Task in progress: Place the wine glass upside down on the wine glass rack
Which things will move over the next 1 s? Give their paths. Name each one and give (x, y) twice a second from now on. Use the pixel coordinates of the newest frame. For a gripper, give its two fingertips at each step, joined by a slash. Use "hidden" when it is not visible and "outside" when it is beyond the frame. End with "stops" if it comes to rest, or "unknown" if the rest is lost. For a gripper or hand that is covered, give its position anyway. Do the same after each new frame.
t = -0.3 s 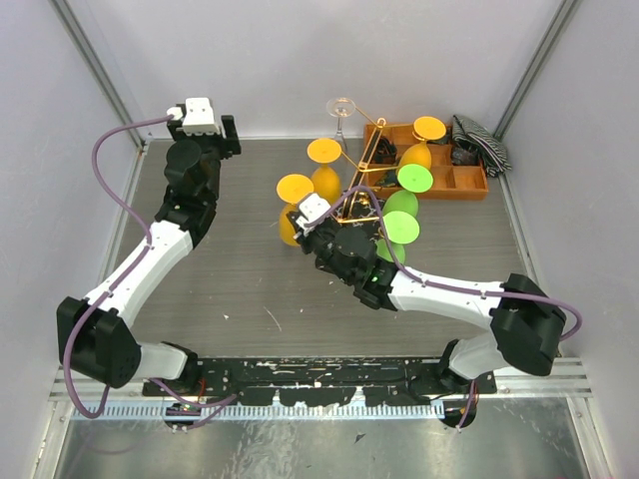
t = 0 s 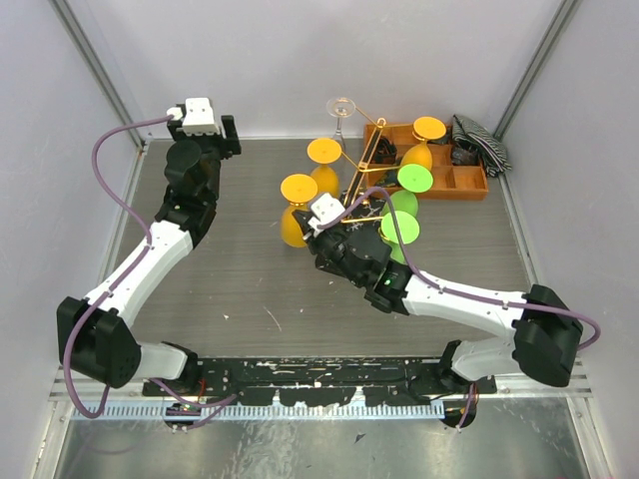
robot's right gripper: (293, 212)/(295, 211) (288, 236)/(294, 226) (298, 174)/(340, 142)

